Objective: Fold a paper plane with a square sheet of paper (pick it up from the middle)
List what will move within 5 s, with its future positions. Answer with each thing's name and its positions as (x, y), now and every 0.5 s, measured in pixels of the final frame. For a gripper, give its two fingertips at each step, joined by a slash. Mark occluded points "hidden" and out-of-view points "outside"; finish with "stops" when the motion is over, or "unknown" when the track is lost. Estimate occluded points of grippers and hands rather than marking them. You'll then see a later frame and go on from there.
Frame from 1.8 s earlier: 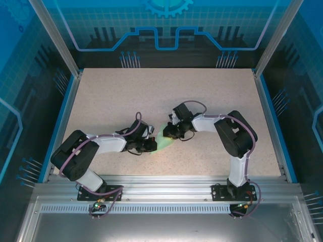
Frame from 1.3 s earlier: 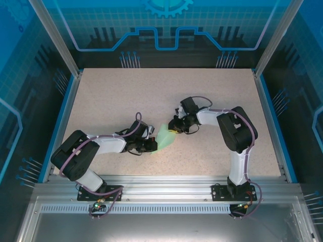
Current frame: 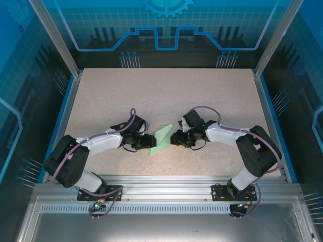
green folded paper: (163, 139) (163, 139) (164, 140) (164, 140) (164, 140) (165, 138) (169, 134) (177, 133) (191, 136) (176, 145) (162, 150)
robot's left gripper: (147, 146)/(155, 145) (151, 149)/(158, 147) (157, 153)/(163, 151) (150, 151)/(157, 149) (150, 152)/(155, 151) (150, 152)/(155, 151) (149, 150)/(155, 149) (139, 144)/(145, 142) (134, 142)/(141, 141) (125, 144)/(133, 141) (123, 147)/(131, 144)
robot's right gripper: (171, 143)/(177, 145) (167, 143)/(172, 145) (167, 144)/(173, 147) (166, 144)/(171, 146) (162, 141)/(167, 144) (160, 141)/(163, 142) (164, 142)/(165, 142) (184, 131)/(186, 131) (199, 133)/(200, 132) (175, 147)/(177, 146) (159, 157)/(168, 153)

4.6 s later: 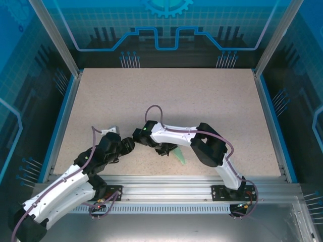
green folded paper: (172, 148) (160, 150) (158, 150) (158, 150) (161, 149) (161, 149) (161, 149) (161, 147) (160, 145) stops
robot's left gripper: (124, 144)/(132, 141) (123, 148)/(131, 144) (129, 152)/(136, 149) (136, 154)/(143, 152) (140, 154)/(148, 151) (146, 153)/(157, 149) (157, 154)/(163, 152) (162, 150)/(163, 150) (162, 146)/(163, 146) (161, 148)/(162, 147) (157, 150)/(160, 149)
robot's right gripper: (172, 149)/(175, 147) (156, 158)/(167, 152) (160, 154)/(163, 153) (159, 156)/(160, 156) (168, 160)/(169, 160) (168, 160)/(169, 160) (168, 160)/(169, 160) (170, 154)/(172, 154) (167, 147)/(169, 148) (165, 152)/(166, 153) (165, 151)/(166, 152)

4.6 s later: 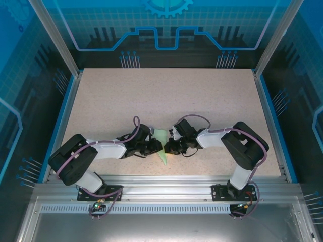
robot's left gripper: (160, 149)/(162, 148) (157, 150)/(159, 149) (157, 150)/(160, 149) (154, 151)/(158, 150) (153, 151)/(157, 150) (152, 148)/(155, 147) (155, 147)/(155, 146) stops
robot's right gripper: (165, 152)/(166, 152) (164, 149)/(166, 150) (162, 154)/(163, 154) (162, 154)/(163, 154) (162, 154)/(163, 154) (162, 153)/(163, 154) (162, 151)/(166, 151) (159, 157)/(166, 153) (156, 156)/(162, 152) (166, 159)/(172, 154) (159, 163)/(165, 156)

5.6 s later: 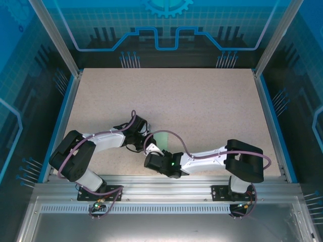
robot's right gripper: (157, 159)/(162, 154) (158, 158)/(161, 155) (160, 156)/(160, 156) (163, 158)/(166, 155) (155, 159)/(162, 152) (156, 156)/(162, 150) (158, 154)/(160, 152) (165, 156)/(167, 155) (155, 159)/(162, 152) (157, 156)/(163, 151) (159, 153)/(160, 153)

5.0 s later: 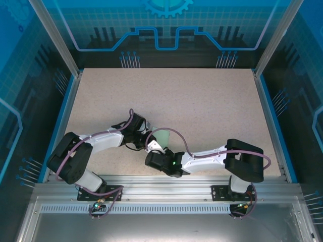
green folded paper: (160, 142) (160, 141) (160, 141) (160, 141) (160, 141) (162, 141) (164, 142) (166, 142) stops
robot's left gripper: (155, 145)/(156, 145) (154, 145)/(158, 143) (156, 142)/(158, 141) (156, 142)/(158, 142) (156, 142)/(158, 141) (151, 142)/(158, 139) (148, 141)/(156, 137) (153, 146)/(163, 141) (159, 141)/(165, 137) (161, 139)/(161, 139) (161, 139)/(161, 139)
robot's right gripper: (159, 153)/(160, 153) (165, 157)/(168, 154) (156, 157)/(164, 150) (156, 151)/(161, 147) (158, 149)/(159, 148) (161, 151)/(161, 151) (163, 151)/(164, 151) (164, 147)/(164, 147) (164, 148)/(164, 148) (167, 151)/(172, 149) (164, 155)/(171, 148)

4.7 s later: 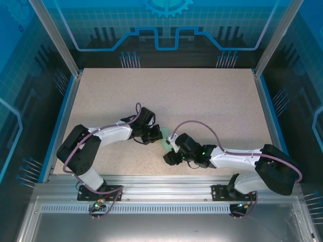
robot's left gripper: (161, 139)/(161, 139) (161, 140)/(161, 139) (161, 139)/(162, 139) (155, 135)/(163, 131) (160, 137)/(164, 136) (166, 140)/(169, 139) (168, 138)/(171, 137) (169, 138)/(172, 137) (169, 139)/(175, 136) stops
robot's right gripper: (165, 156)/(172, 150) (167, 153)/(170, 148) (169, 151)/(169, 151) (168, 150)/(168, 150) (168, 148)/(168, 148) (169, 147)/(169, 147) (170, 147)/(172, 147) (172, 148)/(173, 148) stops

